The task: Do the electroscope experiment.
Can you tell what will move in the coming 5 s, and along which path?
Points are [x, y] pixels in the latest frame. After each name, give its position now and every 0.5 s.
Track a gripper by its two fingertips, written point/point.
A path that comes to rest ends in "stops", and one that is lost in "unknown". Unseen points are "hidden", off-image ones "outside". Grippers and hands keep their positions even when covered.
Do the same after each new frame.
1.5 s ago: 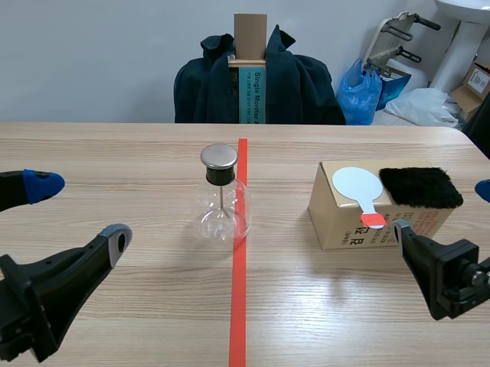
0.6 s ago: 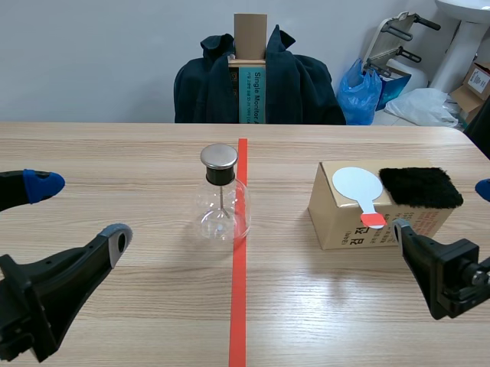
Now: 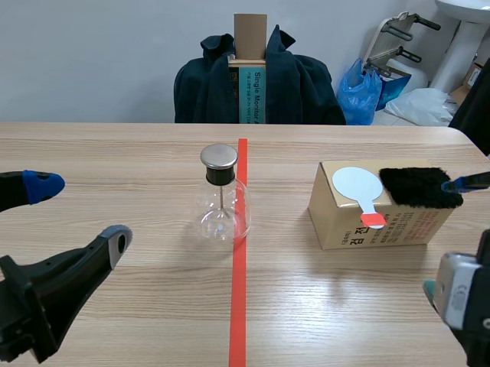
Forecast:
robot's left gripper: [50, 175]/[110, 213] [50, 175]/[110, 213] [50, 175]/[110, 213] [50, 175]/[110, 213] [50, 175]/[110, 213] [50, 175]/[110, 213] [56, 186]/[109, 225] [66, 190]/[66, 190] [140, 210]/[140, 210] [187, 215]/[187, 215] [184, 213]/[184, 213]
robot's right gripper: [425, 280]/[444, 190] [406, 256]/[423, 185] [371, 243]/[383, 182] [363, 239]/[375, 179] [366, 214]/[366, 212] [369, 205]/[369, 204] outside outside outside outside outside

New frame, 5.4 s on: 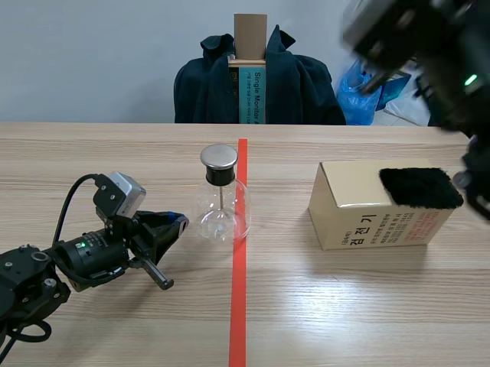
white round paddle with red-taped handle: hidden [294, 95] [282, 122] [249, 142] [235, 152] [249, 150] [290, 139] [289, 140] [252, 146] [236, 152] [242, 150]
robot's right gripper: outside [306, 113]/[306, 112] [295, 136]/[296, 135] [267, 156]/[267, 154] [256, 171]/[256, 170] [266, 168]/[266, 166] [304, 153]/[304, 152] [303, 152]/[303, 151] [268, 164]/[269, 163] [257, 171]/[257, 170] [258, 171]/[258, 170]

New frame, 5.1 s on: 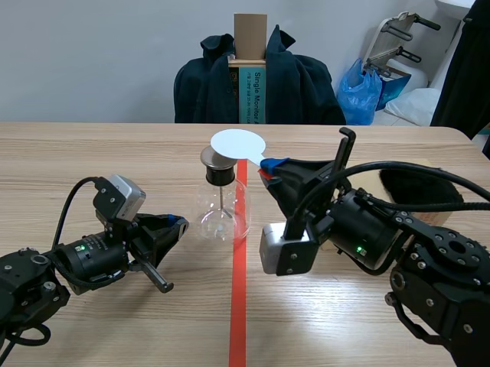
white round paddle with red-taped handle: [243, 149] [288, 133] [332, 118] hidden hidden hidden hidden hidden hidden [465, 171] [436, 192]
robot's left gripper: [182, 214]/[182, 214] [182, 214]/[182, 214] [182, 213]/[182, 213] [182, 213]/[182, 213] [125, 200]/[127, 202] [45, 182]/[80, 250] [35, 195]/[73, 264] [33, 193]/[74, 267] stops
robot's right gripper: [264, 167]/[264, 166] [302, 150]/[303, 149] [331, 136]/[331, 135] outside outside outside outside outside outside [472, 195]/[473, 194] [439, 214]/[439, 213]

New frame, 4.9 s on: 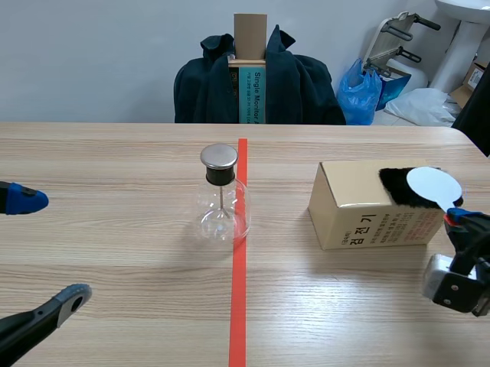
white round paddle with red-taped handle: [438, 192] [428, 193] [439, 192] [422, 194] [410, 196] [426, 194] hidden hidden hidden hidden hidden
robot's left gripper: [33, 194]/[74, 270] [33, 194]/[74, 270] [33, 194]/[74, 270] [33, 194]/[74, 270] [33, 192]/[75, 267] [33, 192]/[75, 267] [33, 187]/[75, 262] [33, 187]/[75, 262] [33, 187]/[75, 262] [12, 201]/[15, 204] [115, 193]/[115, 193]
robot's right gripper: [448, 212]/[448, 211] [444, 214]/[445, 213] [425, 218]/[425, 217] [452, 210]/[452, 209] [433, 217]/[433, 216] [427, 215]/[427, 214] [445, 209]/[445, 208] [434, 211]/[434, 210] outside outside outside

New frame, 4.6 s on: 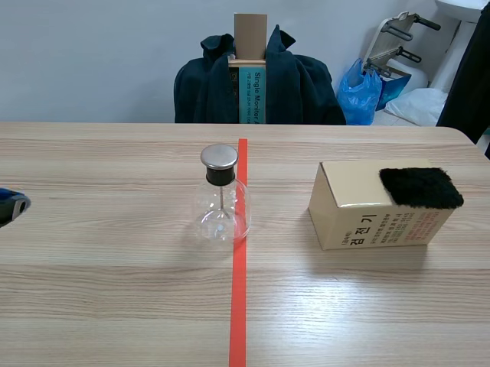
white round paddle with red-taped handle: hidden hidden hidden hidden hidden [310, 69] [287, 101] [265, 133] [244, 146] [241, 150] [247, 148]
robot's left gripper: [18, 194]/[18, 194] [141, 191]/[141, 191] [169, 191]/[169, 191] stops
robot's right gripper: outside outside outside outside [365, 1]/outside [312, 101]/[313, 100] [303, 142]/[303, 141] [284, 150]/[284, 149] [265, 163]/[265, 162] [258, 169]/[258, 168] [280, 154]/[280, 153]

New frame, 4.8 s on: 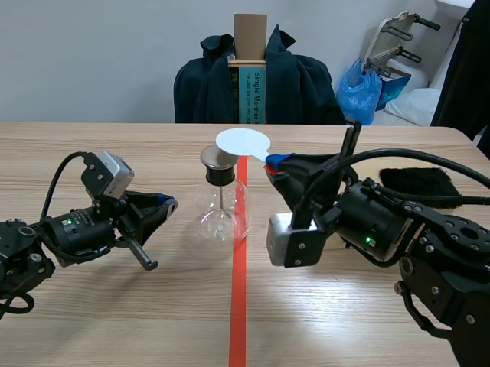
white round paddle with red-taped handle: [248, 147] [244, 149] [240, 151] [237, 153] [234, 154] [262, 145] [260, 145] [249, 148] [237, 151] stops
robot's right gripper: [269, 162]/[269, 161] [296, 149]/[296, 148] [285, 154]/[285, 153] [259, 170]/[259, 168] [256, 171]/[256, 170] [277, 159]/[277, 158] [312, 146]/[312, 145] [289, 153]/[289, 152] [259, 168]/[259, 167] stops

